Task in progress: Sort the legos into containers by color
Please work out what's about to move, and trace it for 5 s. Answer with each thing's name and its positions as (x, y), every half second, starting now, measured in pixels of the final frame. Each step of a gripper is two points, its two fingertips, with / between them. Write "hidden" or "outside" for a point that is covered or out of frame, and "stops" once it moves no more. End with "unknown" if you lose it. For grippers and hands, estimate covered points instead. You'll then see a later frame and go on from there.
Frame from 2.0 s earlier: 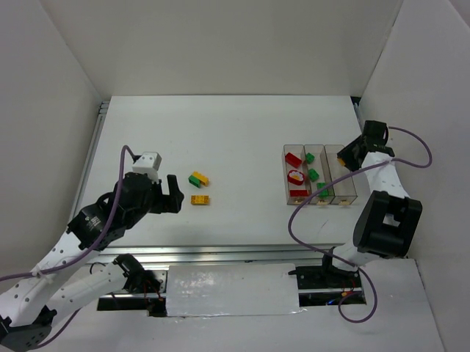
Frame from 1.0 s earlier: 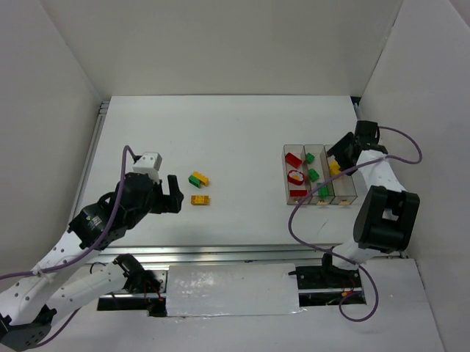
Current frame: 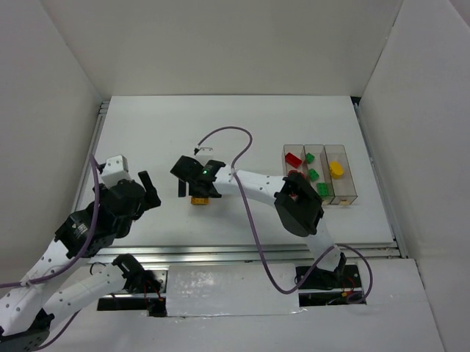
wide yellow lego brick: (200, 199) (200, 199) hidden hidden (338, 174) (340, 188) stops
green lego brick: hidden hidden (195, 181) (195, 181) (195, 181) (195, 181) (195, 181) (193, 181) (182, 183) (164, 186) (164, 186)
robot's right gripper: (187, 193)/(212, 193) (196, 201)/(211, 200) (216, 198)/(233, 197) (327, 154)/(340, 167) (335, 163)/(348, 177) (295, 147)/(316, 158) (194, 178)/(214, 167) (196, 189)/(211, 177) (198, 186)/(201, 183) (195, 189)/(207, 180) (183, 159)/(202, 149)

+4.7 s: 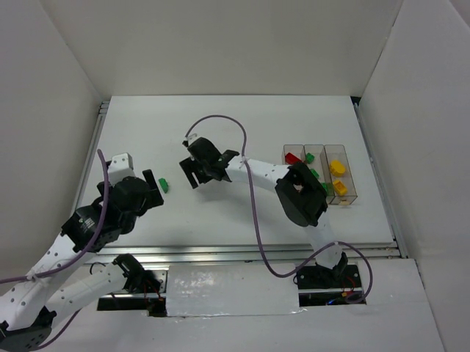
narrow yellow lego brick: hidden (199, 168) (199, 168) (226, 150) hidden hidden (338, 161) stops
green lego brick: (164, 186) (164, 186) (164, 186) (164, 186) (164, 186) (164, 186) (164, 186) (164, 186) (164, 186) (166, 186) (184, 179)
robot's left gripper: (128, 196)/(156, 188) (130, 194)/(158, 187) (133, 193)/(161, 187) (134, 191)/(162, 185) (136, 191)/(163, 186) (137, 191)/(164, 188) (136, 192)/(164, 188) (118, 195)/(145, 184) (147, 186)/(169, 177) (152, 189)/(168, 181) (169, 183)/(176, 180)
robot's right gripper: (192, 182)/(208, 173) (186, 168)/(202, 154) (197, 173)/(205, 161) (213, 172)/(217, 168) (321, 134)/(326, 136) (332, 157)/(337, 160) (327, 152)/(345, 165) (246, 150)/(270, 153) (244, 178)/(267, 179) (258, 194)/(279, 192) (266, 198)/(286, 196)

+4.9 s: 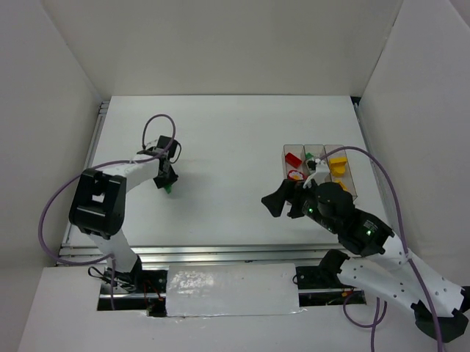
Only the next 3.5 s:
green lego brick: (167, 187) (250, 160) (311, 173) (319, 173) (322, 180) stops
robot's left gripper: (164, 185)/(170, 182) (266, 138)/(273, 137) (313, 167)/(318, 168) (315, 162)/(328, 164) (293, 147)/(313, 150) (170, 140)/(198, 132) (88, 188)/(118, 173) (77, 199)/(108, 183)
robot's right gripper: (263, 198)/(284, 196) (285, 196)/(304, 195) (300, 202)/(318, 201) (302, 206)/(320, 204) (301, 201)/(321, 200) (334, 179)/(360, 183) (372, 191)/(396, 193) (368, 197)/(393, 199)

